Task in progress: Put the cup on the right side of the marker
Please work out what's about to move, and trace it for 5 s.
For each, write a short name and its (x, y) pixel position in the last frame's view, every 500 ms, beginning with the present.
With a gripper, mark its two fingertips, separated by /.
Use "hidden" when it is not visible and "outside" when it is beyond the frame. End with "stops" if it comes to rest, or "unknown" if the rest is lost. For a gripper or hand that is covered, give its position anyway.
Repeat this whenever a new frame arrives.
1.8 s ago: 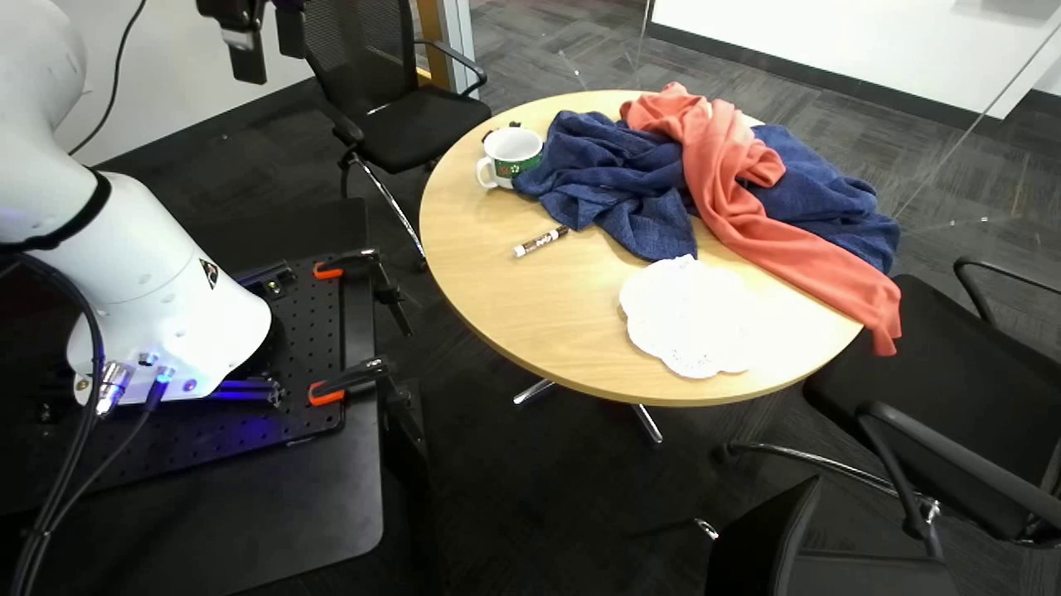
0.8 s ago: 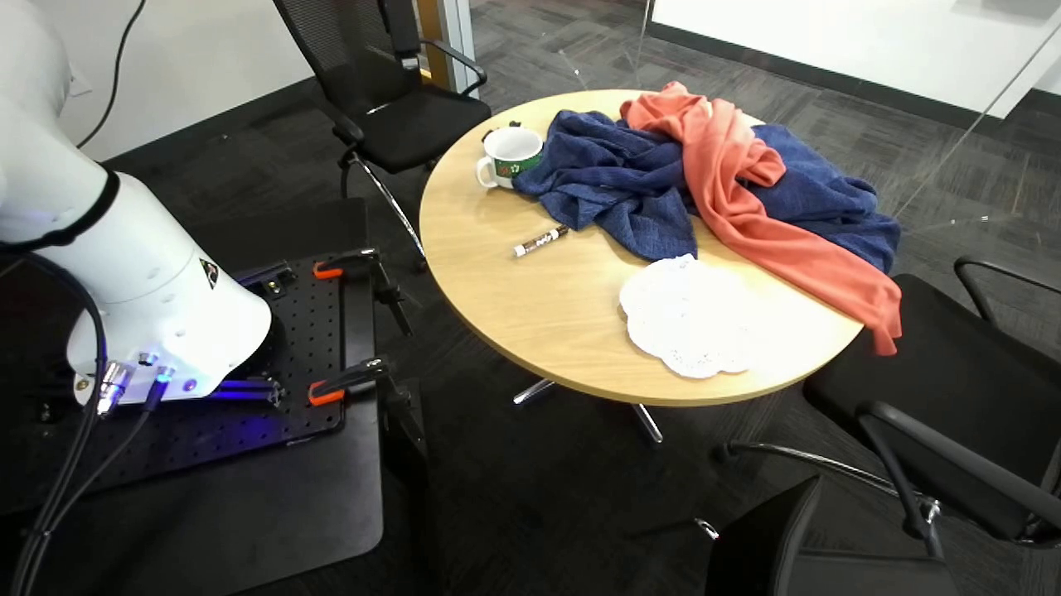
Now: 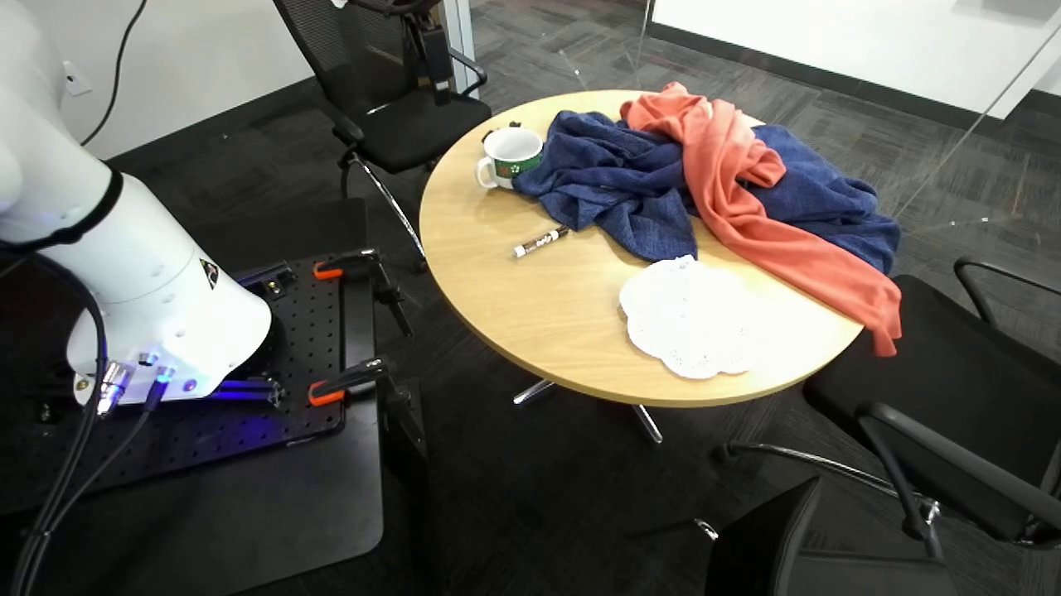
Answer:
gripper: (446, 102)/(427, 76) (468, 91)/(447, 67) (495, 95)/(477, 74) (510, 124)/(494, 103) (512, 152)/(498, 130) (513, 162)/(501, 140) (513, 168)/(503, 144) (518, 169)/(507, 143) (524, 176)/(515, 151) (515, 171)/(512, 146) (508, 170)/(511, 145)

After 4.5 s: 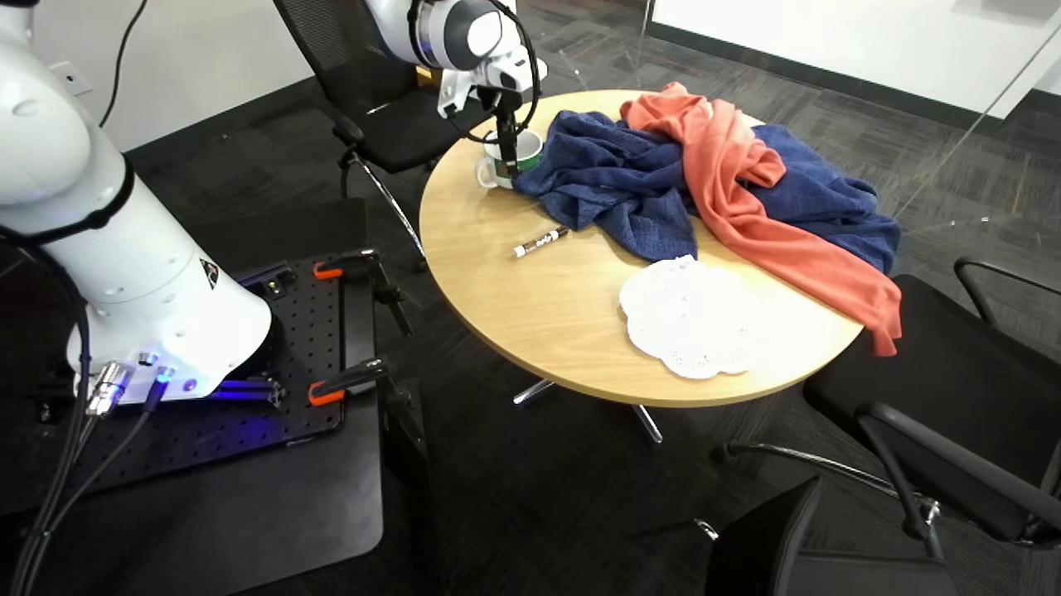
white and green cup: (512, 159) (512, 159) (512, 159) (512, 158) (510, 155) (511, 147) (529, 125) (548, 116) (560, 130) (573, 144) (602, 170)
gripper: (514, 171)/(512, 146) (508, 170)/(511, 145) (504, 176)/(510, 150) (499, 179)/(505, 161) (500, 172)/(501, 168) (504, 168)/(505, 165) (519, 139)/(520, 136) (552, 133)/(553, 130) (559, 141)/(561, 138) (560, 156)/(561, 154) (591, 186)/(593, 183)

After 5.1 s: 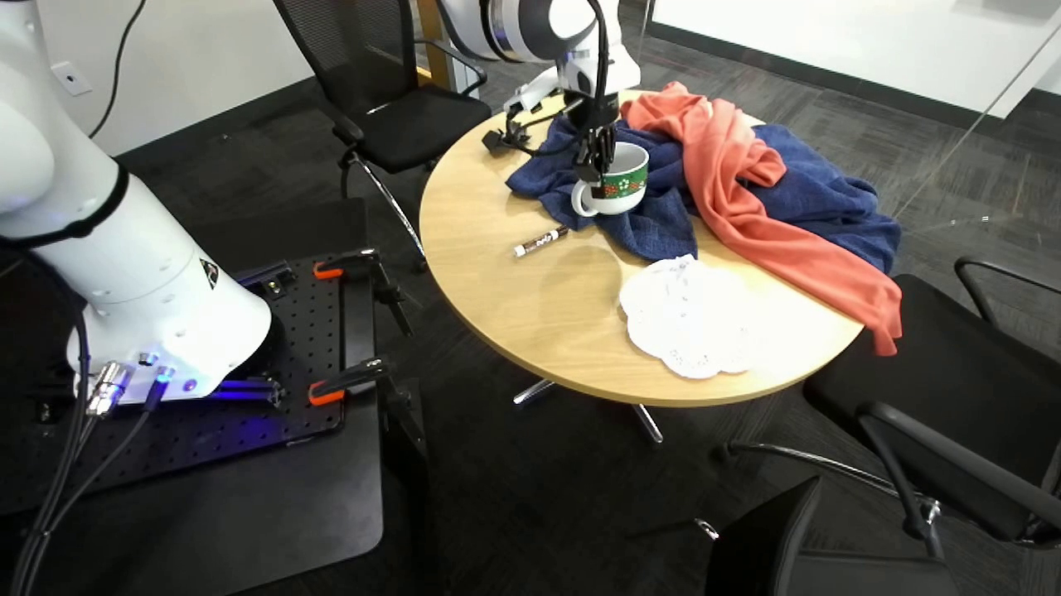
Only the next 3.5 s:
white and green cup: (612, 179) (623, 221) (617, 250) (610, 264) (604, 270) stops
gripper: (600, 195)/(601, 193) (609, 237)/(612, 234) (601, 267)/(604, 264) (588, 283)/(591, 280) (580, 286)/(585, 282) (567, 282)/(593, 264) (569, 248)/(603, 220) (564, 226)/(598, 195)

